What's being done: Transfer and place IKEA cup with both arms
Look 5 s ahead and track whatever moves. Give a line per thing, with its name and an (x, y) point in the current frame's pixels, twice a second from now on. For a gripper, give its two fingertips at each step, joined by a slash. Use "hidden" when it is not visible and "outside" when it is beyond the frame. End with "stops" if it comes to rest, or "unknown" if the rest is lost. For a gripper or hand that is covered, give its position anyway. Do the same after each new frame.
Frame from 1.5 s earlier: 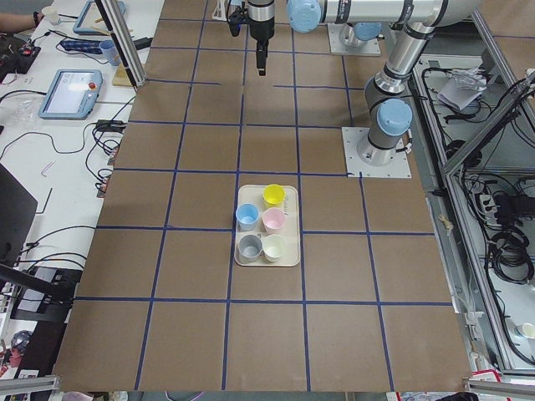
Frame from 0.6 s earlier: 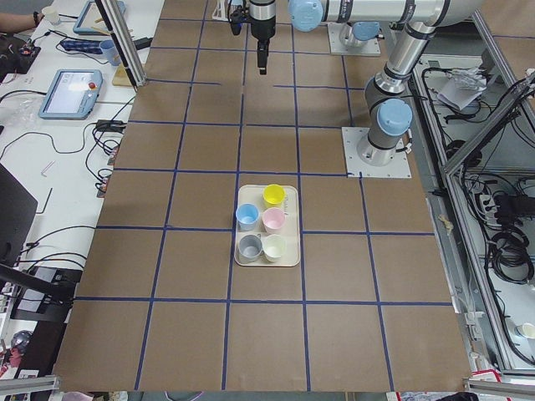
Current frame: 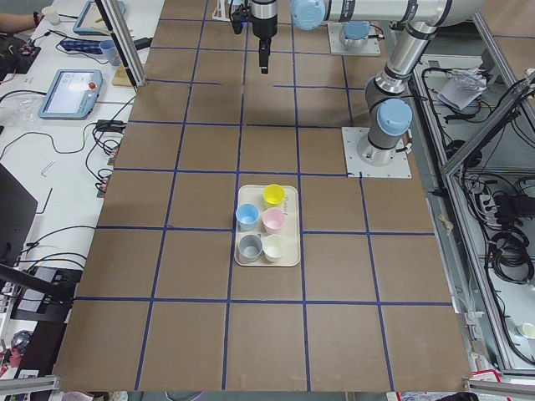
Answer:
robot's left gripper: (265, 74)/(267, 57) (265, 74)/(266, 57) (264, 74)/(266, 58) (264, 77)/(266, 61) (266, 79)/(268, 63) (267, 82)/(269, 66) stops

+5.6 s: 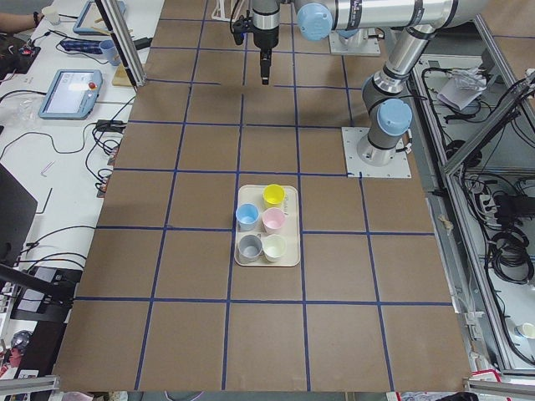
robot's left gripper: (264, 84)/(266, 68) (259, 73)/(262, 54) (256, 55)/(259, 32) (250, 28)/outside outside outside outside outside outside outside outside

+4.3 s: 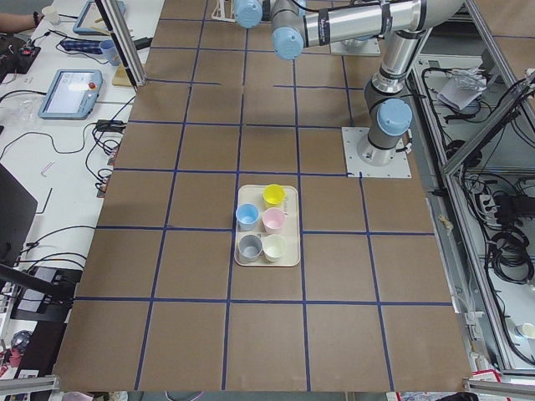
light blue cup: hidden hidden hidden hidden hidden hidden (234, 36) (240, 83) (245, 129) (249, 164) (247, 177)
robot's left gripper: outside outside outside outside outside (227, 0)/outside (229, 42)/(228, 41) (244, 85)/(244, 85) (257, 135)/(257, 134) (249, 159)/(249, 158) (248, 174)/(248, 173)

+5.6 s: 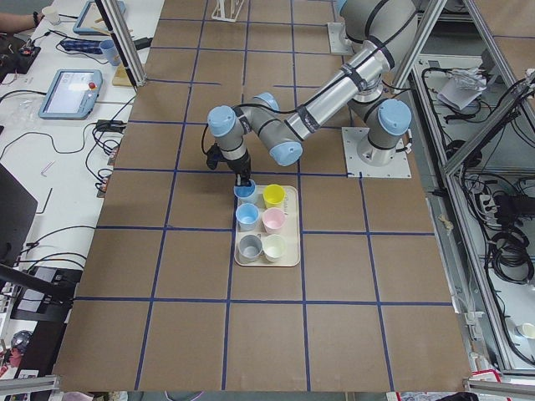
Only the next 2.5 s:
robot's left gripper: (250, 187)/(250, 186) (253, 190)/(255, 180) (246, 169)/(250, 148) (243, 107)/(246, 88) (258, 69)/(261, 53) (265, 67)/(269, 51)

